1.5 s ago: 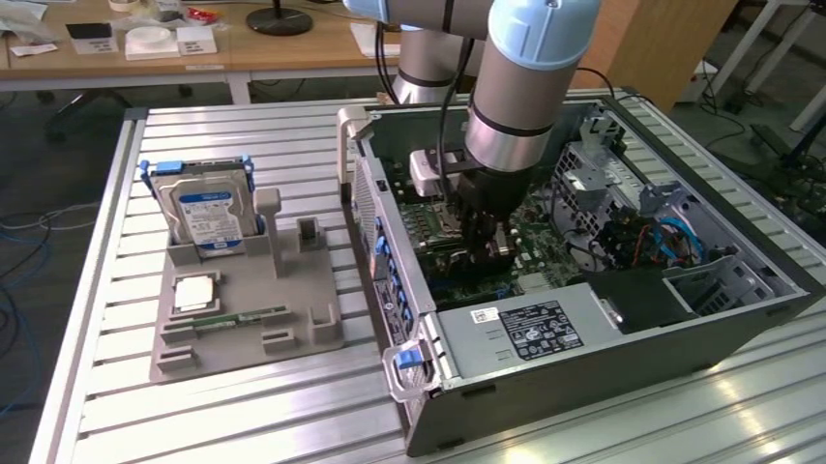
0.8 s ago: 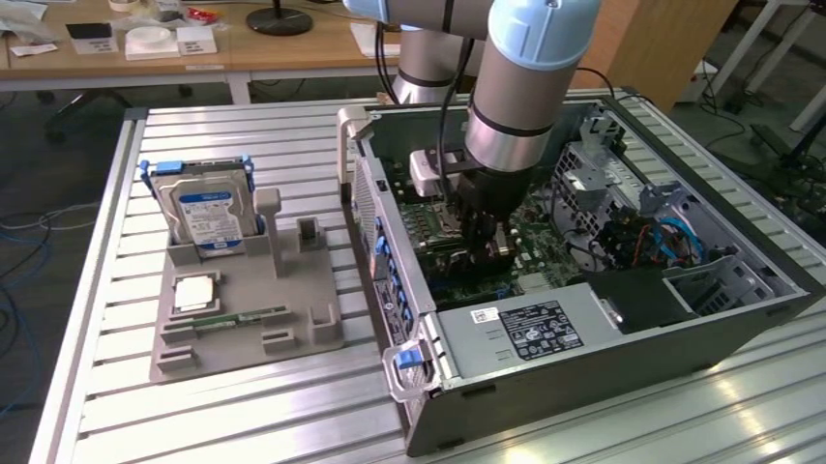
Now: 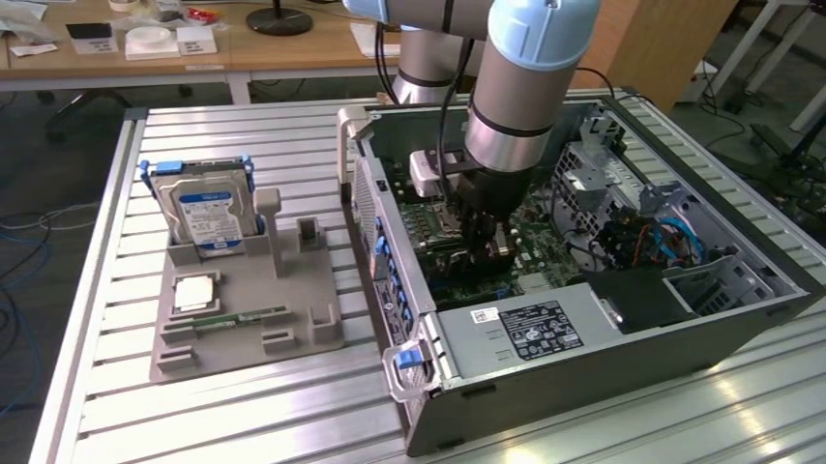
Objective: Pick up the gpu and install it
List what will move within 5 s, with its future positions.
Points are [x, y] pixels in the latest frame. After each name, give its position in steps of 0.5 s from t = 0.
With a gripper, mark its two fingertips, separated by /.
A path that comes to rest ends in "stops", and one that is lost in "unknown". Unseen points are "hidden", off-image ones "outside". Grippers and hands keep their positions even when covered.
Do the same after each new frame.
gripper: [466, 255]/[470, 265] [465, 254]/[470, 265] [464, 248]/[472, 270] [464, 248]/[473, 270] [465, 244]/[474, 266] [466, 239]/[475, 261] [468, 234]/[477, 256] [469, 229]/[478, 252] [470, 225]/[479, 248] stops

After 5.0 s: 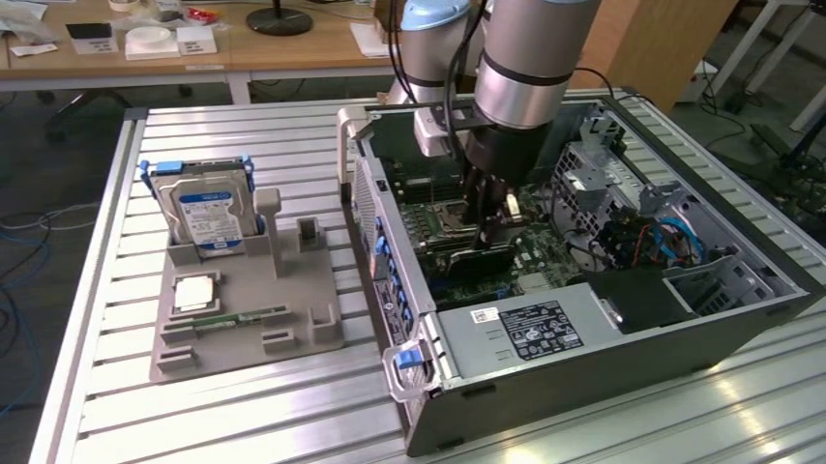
gripper: [470, 223]/[480, 245] [471, 219]/[481, 242] [473, 215]/[483, 237] [473, 215]/[483, 237] [473, 213]/[483, 236] [474, 213]/[484, 236] [474, 213]/[483, 236] [474, 213]/[483, 235] [476, 220]/[481, 230] stops

